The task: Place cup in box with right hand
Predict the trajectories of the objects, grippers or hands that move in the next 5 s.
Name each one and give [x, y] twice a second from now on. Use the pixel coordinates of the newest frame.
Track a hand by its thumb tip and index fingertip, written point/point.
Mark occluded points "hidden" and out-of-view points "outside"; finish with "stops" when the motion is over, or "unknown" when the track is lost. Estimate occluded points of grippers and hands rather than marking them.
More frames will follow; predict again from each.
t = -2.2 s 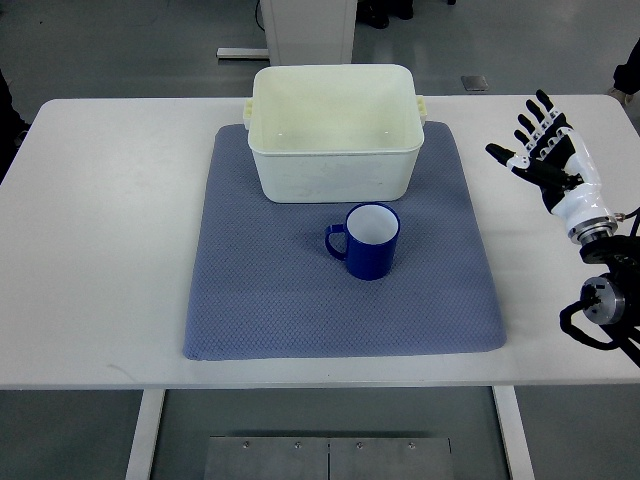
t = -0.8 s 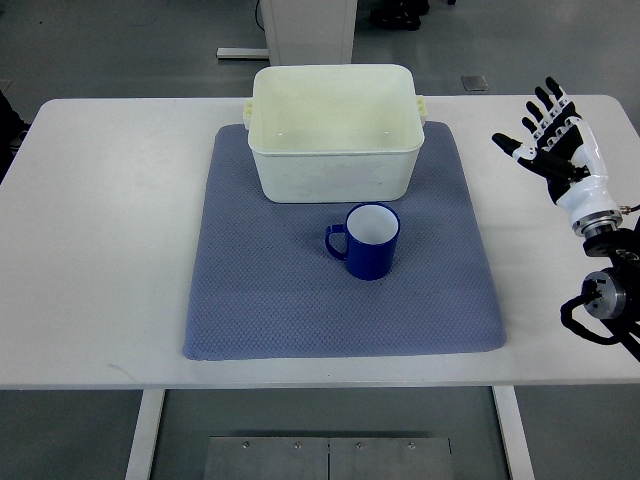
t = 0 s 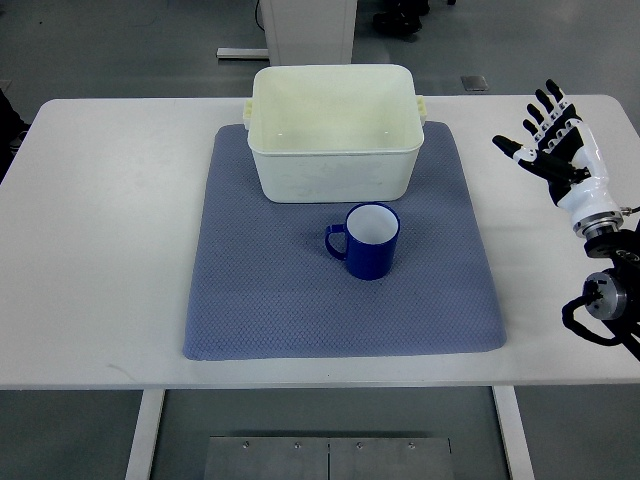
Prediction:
black and white robot hand: [494, 139]/[549, 81] [499, 136]/[551, 75] [505, 157]/[537, 86] [501, 198]/[515, 120] [481, 241]/[482, 160] [452, 259]/[447, 174] [416, 262]/[419, 179] [388, 262]/[398, 180] [370, 263]/[383, 181] [355, 260]/[372, 180] [341, 256]/[359, 184]

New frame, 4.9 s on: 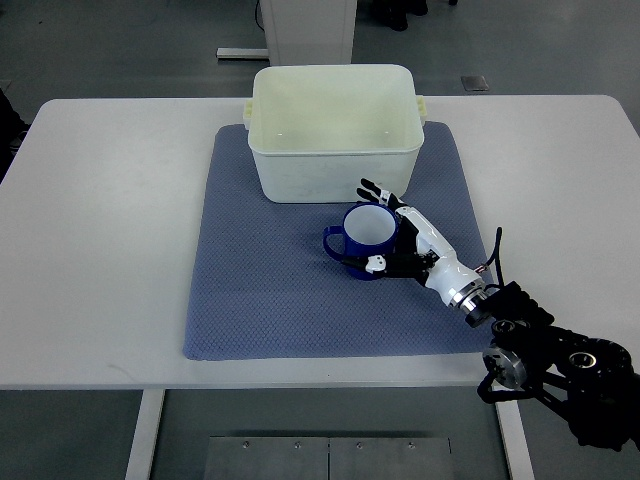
blue mug: [366, 241] [367, 239] [387, 216] [444, 192] [470, 120] [441, 79] [390, 57] [355, 57] [354, 90] [359, 110] [363, 114]
black and white robot hand: [341, 259]/[362, 181] [341, 242]/[348, 195] [361, 221]/[365, 171] [418, 200]/[420, 146] [440, 130]/[442, 70] [408, 88]/[412, 27] [356, 65]/[361, 3] [320, 64]/[327, 5] [319, 95]/[328, 42] [324, 114]/[334, 65] [330, 117]/[349, 49]

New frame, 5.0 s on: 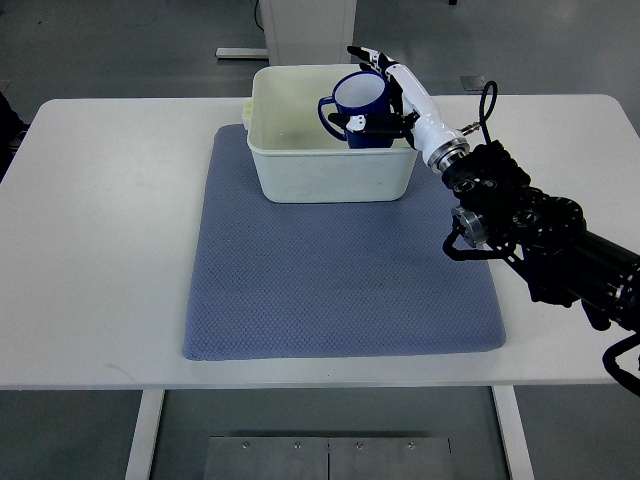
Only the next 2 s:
blue mug: [363, 113] [367, 158] stops
black and white robot hand: [330, 117]/[349, 49] [334, 118]/[367, 33] [417, 108]/[460, 29] [497, 100]/[551, 27] [494, 138]/[547, 80]

